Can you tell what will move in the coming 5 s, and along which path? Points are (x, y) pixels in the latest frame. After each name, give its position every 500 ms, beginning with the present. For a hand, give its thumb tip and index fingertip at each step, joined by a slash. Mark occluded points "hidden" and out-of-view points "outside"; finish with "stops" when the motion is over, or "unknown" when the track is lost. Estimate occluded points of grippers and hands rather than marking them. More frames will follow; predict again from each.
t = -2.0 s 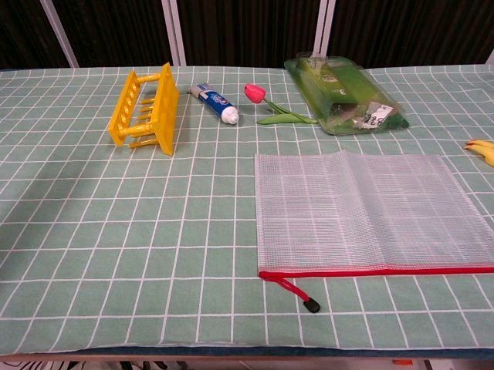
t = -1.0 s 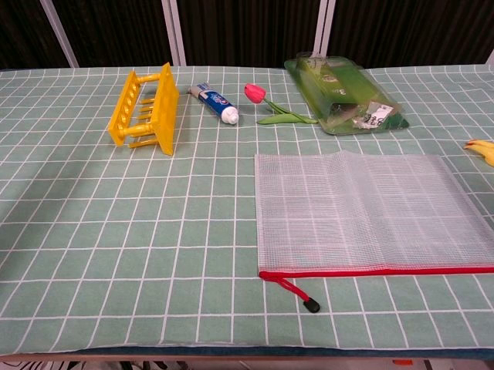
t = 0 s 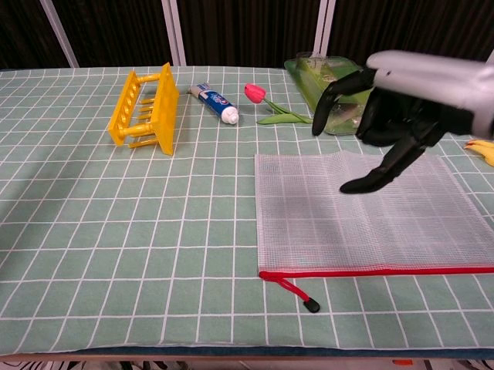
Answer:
white mesh pouch with red zipper: (369, 214) (369, 214) (369, 214) (369, 214) (369, 214) (369, 214) (369, 214) (370, 214) (370, 214) (387, 205) (393, 188)
right robot hand: (342, 189)/(316, 133) (293, 273)/(284, 235) (292, 300)/(286, 270) (298, 300)/(296, 276) (300, 300)/(301, 280) (304, 295)/(306, 282) (309, 291)/(312, 283) (312, 291)/(314, 284) (304, 259)/(304, 251) (302, 156)/(302, 150) (284, 87)/(284, 79)

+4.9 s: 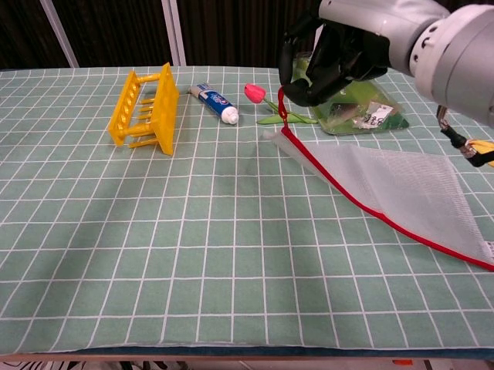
white mesh pouch with red zipper: (394, 189) (389, 186) (387, 184) (385, 183) (385, 183) (384, 183) (379, 172) (365, 150) (345, 126) (324, 97) (312, 80)
left robot hand: outside (133, 83)/(170, 32) (213, 106)/(241, 71) (273, 118)/(292, 99) (286, 112)/(296, 102) (288, 110)/(294, 101) (295, 92)/(298, 84) (304, 64)/(308, 55) (310, 28)/(313, 17) (292, 0)/(298, 0) outside
right robot hand: (285, 89)/(285, 82) (281, 76)/(281, 69) (283, 64)/(285, 57) (288, 58)/(291, 50) (297, 58)/(300, 50) (307, 60)/(309, 52) (327, 71)/(328, 63) (346, 89)/(347, 80) (364, 103)/(365, 94) (397, 105)/(399, 96) (459, 72)/(463, 64)

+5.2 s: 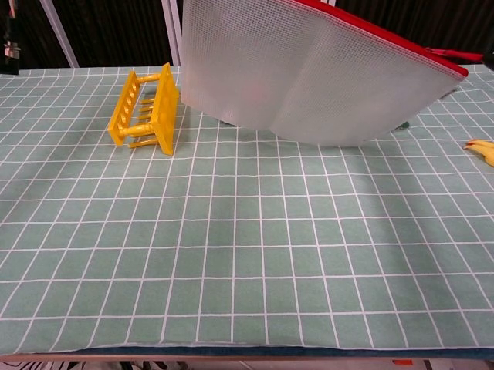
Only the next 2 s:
white mesh pouch with red zipper: (307, 73) (303, 72) (305, 96) (307, 147) (308, 196)
left robot hand: outside outside outside (128, 53)/(142, 15) (23, 104)/(0, 54)
right robot hand: (484, 59)/(489, 51) (492, 50)/(492, 42) outside outside outside

